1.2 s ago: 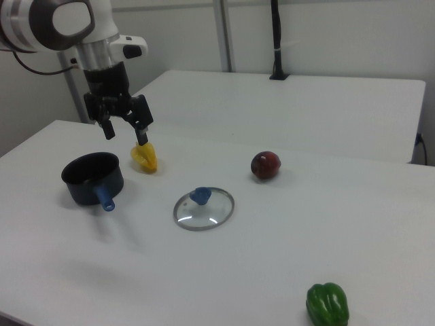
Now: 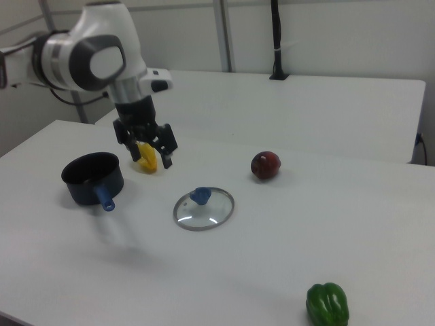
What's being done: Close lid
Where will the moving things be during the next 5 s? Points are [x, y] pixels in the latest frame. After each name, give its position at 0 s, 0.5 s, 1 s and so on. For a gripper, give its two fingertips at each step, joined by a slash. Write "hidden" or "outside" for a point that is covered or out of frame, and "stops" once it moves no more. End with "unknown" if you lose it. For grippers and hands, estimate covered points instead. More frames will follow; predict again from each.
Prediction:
glass lid with blue knob: [204, 208] [204, 208] [204, 208] [204, 208] [204, 208] [204, 207] [205, 206] [195, 184] [165, 175] [131, 168] [96, 162]
black robot gripper: [136, 160]/[167, 167] [156, 172]/[185, 179] [176, 183]/[203, 192] [182, 190]/[209, 197] [185, 195]/[211, 202] [189, 195]/[210, 201] [192, 196]/[209, 200] [184, 173]/[200, 178] [154, 164]/[169, 169] [119, 158]/[134, 162] [84, 152]/[99, 155]

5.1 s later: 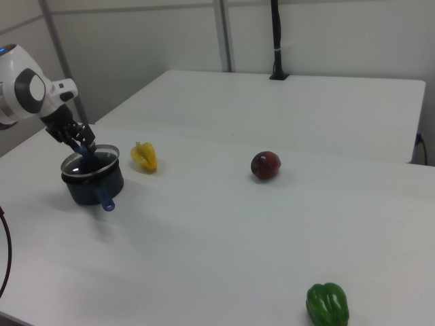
black robot gripper: [77, 151]/[92, 154] [76, 153]/[90, 156] [75, 154]/[89, 158] [75, 155]/[89, 158] [77, 155]/[91, 158] [78, 155]/[92, 158] [77, 156]/[92, 159] [77, 157]/[91, 160] [84, 154]/[102, 157] [99, 149]/[121, 150] [114, 143]/[140, 143]

